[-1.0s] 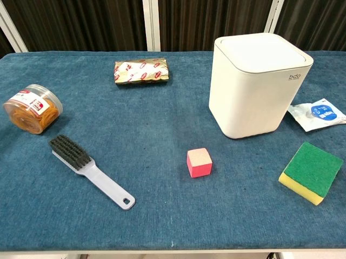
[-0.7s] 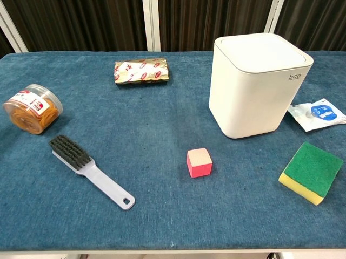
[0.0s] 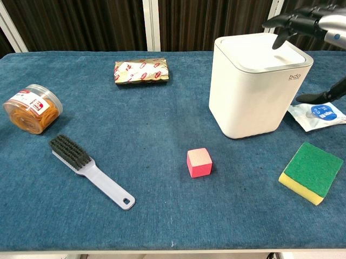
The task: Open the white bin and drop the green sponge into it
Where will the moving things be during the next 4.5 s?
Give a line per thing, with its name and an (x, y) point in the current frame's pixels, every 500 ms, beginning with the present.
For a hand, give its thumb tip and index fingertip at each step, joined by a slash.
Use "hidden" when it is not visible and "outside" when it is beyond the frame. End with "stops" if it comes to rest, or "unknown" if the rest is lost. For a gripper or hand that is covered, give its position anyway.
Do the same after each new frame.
white bin with hinged lid: (257, 83) (257, 83) (257, 71) stops
green and yellow sponge: (311, 173) (311, 173) (311, 173) (311, 173) (311, 173) (315, 163) (328, 106) (299, 36) (261, 39) hidden
black five-fingered robot hand: (297, 99)/(274, 47) (294, 112)/(269, 59) (316, 69)/(332, 0) (345, 128)/(314, 81) (338, 204)/(283, 147) (330, 181)/(294, 149) (344, 128)/(314, 88) (305, 56)/(279, 18) (290, 54)/(276, 0) (316, 54)/(308, 0)

